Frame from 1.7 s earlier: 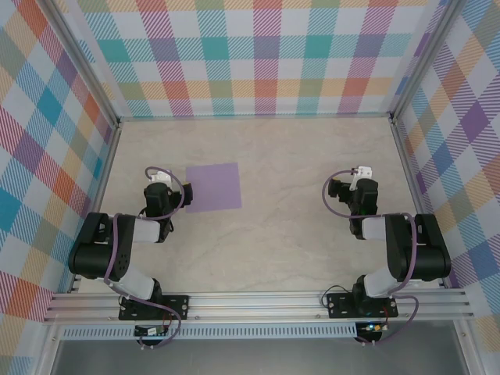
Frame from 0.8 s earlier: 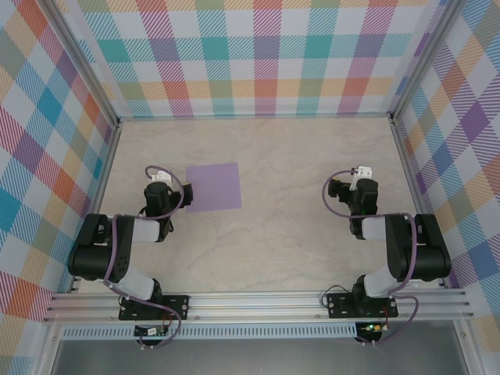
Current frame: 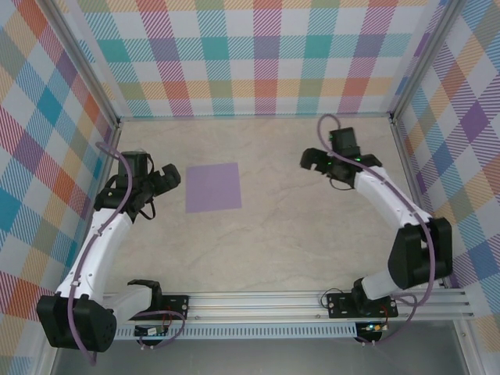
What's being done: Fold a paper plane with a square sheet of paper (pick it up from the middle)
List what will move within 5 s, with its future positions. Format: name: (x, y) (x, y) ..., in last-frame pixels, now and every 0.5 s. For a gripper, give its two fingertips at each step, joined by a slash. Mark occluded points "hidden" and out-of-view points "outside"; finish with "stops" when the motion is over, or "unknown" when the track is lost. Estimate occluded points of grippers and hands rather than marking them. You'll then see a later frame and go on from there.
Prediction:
purple square paper sheet: (213, 187) (213, 187) (213, 187) (215, 189) (242, 209) (260, 222) stops
robot's left gripper: (144, 186)/(171, 174) (146, 202)/(173, 190) (146, 209)/(173, 196) (145, 209)/(172, 196) (149, 212)/(175, 198) (167, 222)/(188, 205) (170, 228)/(190, 210) stops
robot's right gripper: (306, 160)/(332, 169) (216, 188)/(240, 189) (197, 199)/(217, 200) (198, 201)/(217, 201) (237, 221)/(255, 223) (242, 214)/(264, 213) (244, 220)/(267, 208) (247, 224)/(269, 211) (250, 222)/(269, 211) (253, 219)/(269, 211) (252, 225)/(276, 214)

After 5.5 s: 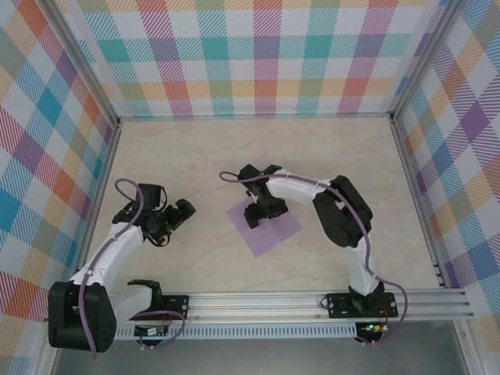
purple square paper sheet: (264, 223) (251, 223) (250, 222) (251, 222) (252, 222) (257, 220) stops
robot's left gripper: (171, 231)/(191, 213) (174, 230)/(193, 212) (193, 225)/(207, 208) (205, 228)/(218, 213) (220, 228)/(233, 216) (230, 223)/(242, 214) (228, 221)/(240, 211) (224, 223)/(236, 213) (214, 224)/(227, 215) (219, 222)/(231, 213) (231, 219)/(239, 212)
robot's right gripper: (256, 226)/(276, 216) (254, 223)/(260, 221) (230, 217)/(237, 219) (242, 220)/(258, 222) (252, 220)/(270, 220) (260, 215)/(274, 216) stops

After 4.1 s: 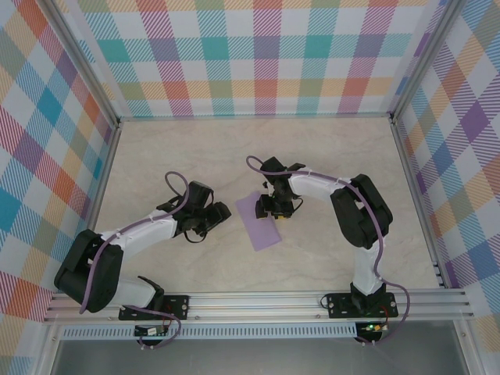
robot's left gripper: (213, 225)/(227, 215) (221, 222)/(233, 213) (232, 218)/(240, 211) (239, 215)/(245, 210) (249, 215)/(252, 213) (249, 218)/(249, 218) stops
robot's right gripper: (261, 218)/(276, 218) (261, 219)/(276, 218) (261, 219)/(276, 218) (261, 219)/(276, 218) (261, 220)/(276, 219) (260, 218)/(275, 217) (256, 196)/(266, 196) (250, 207)/(250, 207) (255, 210)/(255, 210) (262, 211)/(262, 211) (270, 202)/(270, 202)

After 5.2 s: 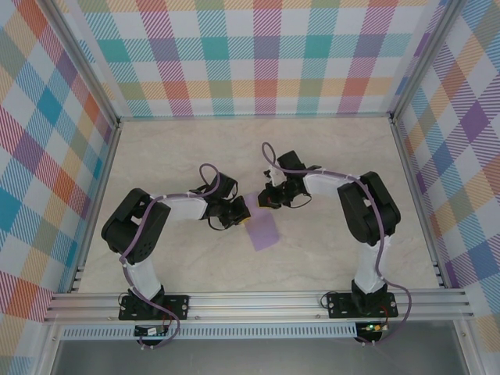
robot's left gripper: (247, 221)/(247, 221) (247, 221)/(247, 221) (247, 221)/(247, 221) (247, 221)/(247, 221) (247, 221)/(247, 221) (247, 221)/(247, 221) (247, 221)/(247, 221) (247, 220)/(247, 220) (249, 208)/(249, 208) (247, 204)/(247, 204) (258, 223)/(258, 223)
robot's right gripper: (259, 205)/(259, 205) (266, 202)/(266, 202) (255, 199)/(255, 199) (257, 194)/(257, 194) (267, 191)/(267, 191) (264, 220)/(264, 220) (272, 232)/(272, 232) (285, 242)/(285, 242) (270, 213)/(270, 213) (264, 203)/(264, 203) (269, 214)/(269, 214)

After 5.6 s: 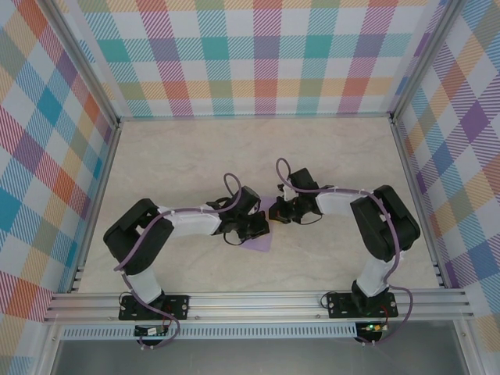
robot's left gripper: (268, 232)/(268, 232) (268, 233)/(268, 233) (265, 233)/(265, 233) (265, 234)/(265, 234) (264, 234)/(264, 234) (275, 224)/(275, 224) (275, 225)/(275, 225) (272, 230)/(272, 230) (269, 242)/(269, 242) (264, 247)/(266, 247) (215, 216)/(231, 208)
robot's right gripper: (268, 219)/(268, 219) (267, 221)/(267, 221) (267, 218)/(267, 218) (270, 195)/(270, 195) (273, 196)/(273, 196) (268, 207)/(268, 207) (267, 207)/(267, 207) (268, 207)/(268, 207) (268, 207)/(268, 207) (268, 206)/(268, 206) (253, 200)/(267, 201)

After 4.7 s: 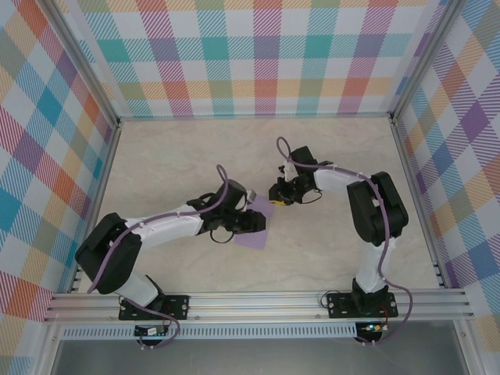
robot's left gripper: (256, 228)/(265, 226) (200, 221)/(220, 209) (215, 234)/(234, 220) (231, 238)/(246, 225) (233, 239)/(248, 226) (233, 243)/(249, 231) (235, 241)/(251, 231) (228, 241)/(245, 231) (229, 243)/(246, 232) (233, 242)/(248, 232) (235, 240)/(250, 231)
robot's right gripper: (268, 200)/(271, 202) (247, 216)/(265, 215) (247, 221)/(264, 223) (250, 224)/(266, 227) (251, 224)/(266, 227) (252, 221)/(265, 227) (251, 220)/(264, 226) (252, 198)/(262, 201) (260, 204)/(270, 206) stops

